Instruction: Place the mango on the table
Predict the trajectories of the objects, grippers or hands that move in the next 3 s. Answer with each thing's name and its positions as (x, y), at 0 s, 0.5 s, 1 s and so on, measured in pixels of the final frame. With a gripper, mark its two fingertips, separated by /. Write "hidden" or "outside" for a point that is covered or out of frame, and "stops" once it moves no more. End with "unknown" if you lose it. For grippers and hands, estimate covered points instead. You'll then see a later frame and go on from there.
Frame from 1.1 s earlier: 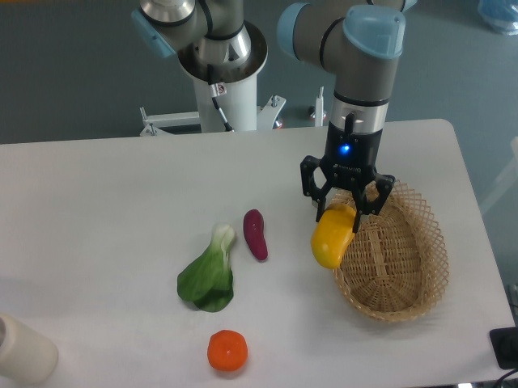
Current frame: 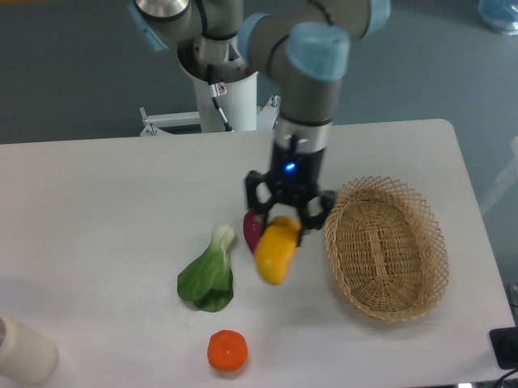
yellow mango: (277, 250) (186, 280) (144, 294) (141, 297) (143, 296) stops
gripper: (300, 243)/(268, 234) (202, 272)/(173, 264) (160, 284)/(134, 276) (159, 286)/(134, 278) (161, 286)/(133, 276) (166, 285)/(125, 271) (175, 282)/(134, 267)

